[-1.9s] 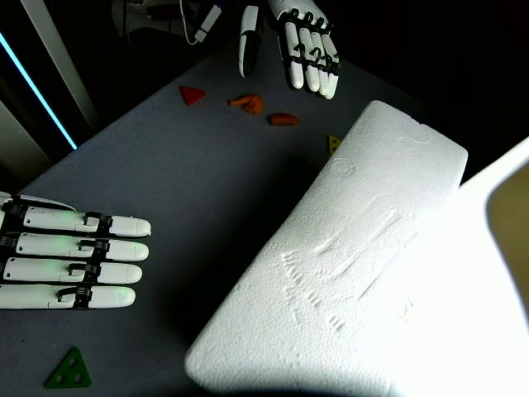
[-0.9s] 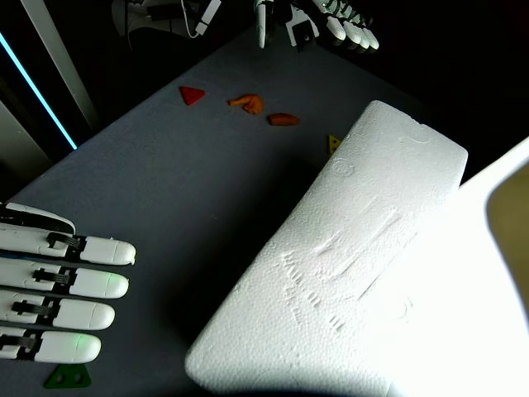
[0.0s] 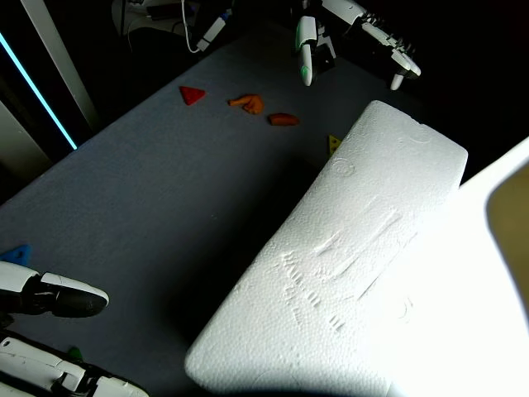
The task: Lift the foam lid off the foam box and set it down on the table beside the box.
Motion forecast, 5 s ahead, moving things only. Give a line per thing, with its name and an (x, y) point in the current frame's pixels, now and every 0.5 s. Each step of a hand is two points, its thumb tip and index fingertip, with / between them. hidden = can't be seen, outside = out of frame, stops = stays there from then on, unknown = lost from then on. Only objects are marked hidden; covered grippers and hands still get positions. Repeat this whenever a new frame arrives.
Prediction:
left robot hand: (107, 302)/(150, 395) (111, 306)/(157, 395) (116, 310)/(164, 395) (134, 321)/(180, 395) (150, 326)/(194, 395) (148, 329)/(189, 395) (164, 342)/(203, 395) (176, 344)/(220, 395) (189, 334)/(234, 395) (201, 324)/(245, 395) (209, 319)/(251, 395)
right robot hand: (308, 85)/(418, 74) (310, 87)/(420, 77) (312, 89)/(422, 79) (324, 94)/(430, 84) (329, 98)/(428, 89) (332, 98)/(432, 87) (338, 109)/(436, 101) (338, 120)/(430, 120) (338, 129)/(427, 128) (341, 134)/(427, 128) (344, 138)/(428, 127)

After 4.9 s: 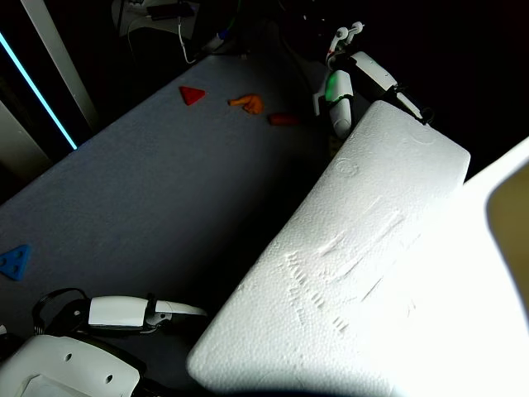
white foam lid: (349, 256) (353, 258) (354, 253) (352, 243) (330, 221) (288, 197) (254, 186) (221, 178) (202, 187) (201, 203) (204, 215)
left robot hand: (207, 318)/(250, 395) (214, 319)/(255, 395) (215, 317)/(250, 395) (212, 302)/(247, 395) (179, 272)/(233, 394) (124, 235)/(183, 356) (94, 220)/(146, 322) (69, 210)/(113, 292) (59, 216)/(100, 292) (67, 233)/(110, 305) (73, 244)/(114, 318)
right robot hand: (343, 137)/(427, 127) (345, 139)/(430, 127) (345, 136)/(431, 122) (350, 122)/(439, 100) (339, 96)/(431, 69) (315, 70)/(405, 46) (291, 64)/(378, 49) (268, 63)/(351, 58) (247, 77)/(328, 84) (243, 97)/(319, 113) (245, 106)/(317, 125)

